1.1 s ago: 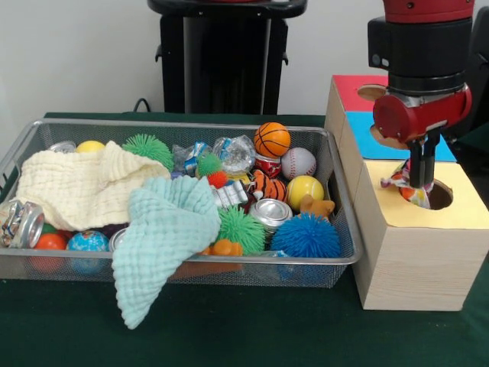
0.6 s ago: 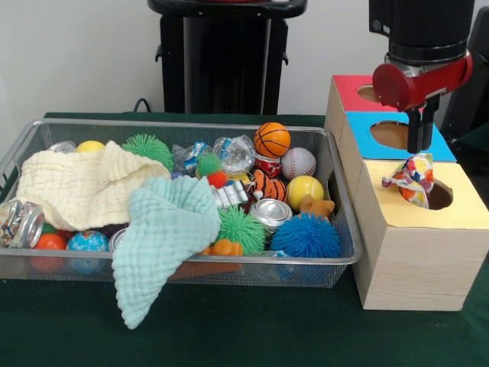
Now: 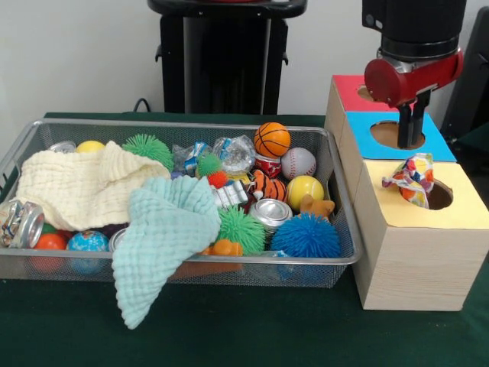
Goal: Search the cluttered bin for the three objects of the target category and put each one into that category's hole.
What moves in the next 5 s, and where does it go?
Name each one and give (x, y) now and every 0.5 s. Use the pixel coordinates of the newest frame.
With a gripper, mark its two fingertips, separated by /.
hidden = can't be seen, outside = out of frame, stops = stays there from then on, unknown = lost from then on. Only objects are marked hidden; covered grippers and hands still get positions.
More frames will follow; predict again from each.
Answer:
crumpled colorful wrapper: (412, 180) (412, 180) (412, 180) (418, 183) (433, 191) (435, 193) (433, 192) (428, 197) hidden hidden hidden
gripper: (407, 147)/(407, 147) (391, 157)/(391, 157) (387, 168)/(387, 168) (398, 184)/(398, 184) (419, 193)/(419, 193) (425, 194)/(425, 194) (421, 200)/(421, 200) (418, 217)/(418, 217) (413, 233)/(413, 233) (415, 238)/(415, 238) (407, 190)/(407, 190)

